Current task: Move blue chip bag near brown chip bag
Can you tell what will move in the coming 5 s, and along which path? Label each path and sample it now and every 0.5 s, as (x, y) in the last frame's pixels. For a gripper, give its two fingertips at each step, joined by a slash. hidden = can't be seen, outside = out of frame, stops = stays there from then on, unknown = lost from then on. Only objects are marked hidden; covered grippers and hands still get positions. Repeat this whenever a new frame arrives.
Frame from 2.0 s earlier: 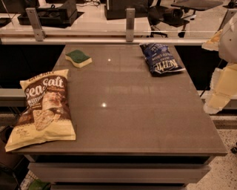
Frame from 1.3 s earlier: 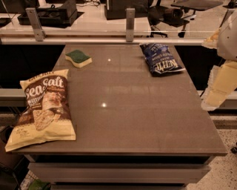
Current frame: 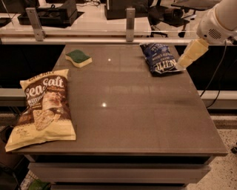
robot gripper: (178, 68)/(183, 58) (167, 65)/(172, 54) (157, 66)/(162, 55) (151, 69)/(156, 57) (150, 71)/(155, 58) (150, 71)/(155, 56) (151, 68)/(155, 54) (152, 65)/(155, 55) (154, 63)/(156, 56) (155, 61)/(156, 57) (160, 59)/(161, 55)

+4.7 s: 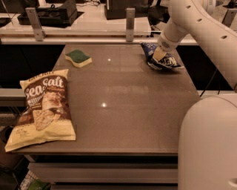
blue chip bag: (160, 57) (166, 56) (170, 54) (173, 51) (177, 49) (176, 54) (171, 61) (156, 65) (139, 69) (133, 74) (129, 77)
robot gripper: (155, 61)/(156, 57) (163, 58)/(163, 53) (169, 55)/(169, 50) (174, 53)/(174, 48) (179, 50)/(178, 45) (178, 56)/(177, 50) (173, 63)/(173, 57) (157, 68)/(157, 61) (137, 71)/(138, 65) (128, 76)/(129, 70) (125, 79)/(126, 72)

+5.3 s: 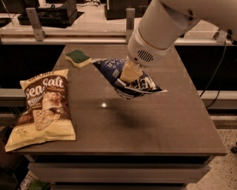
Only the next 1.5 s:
blue chip bag: (127, 79) (126, 79) (125, 84) (124, 89)
robot gripper: (124, 81)/(125, 74) (122, 81)/(123, 74) (119, 86)/(122, 74) (117, 91)/(121, 75)

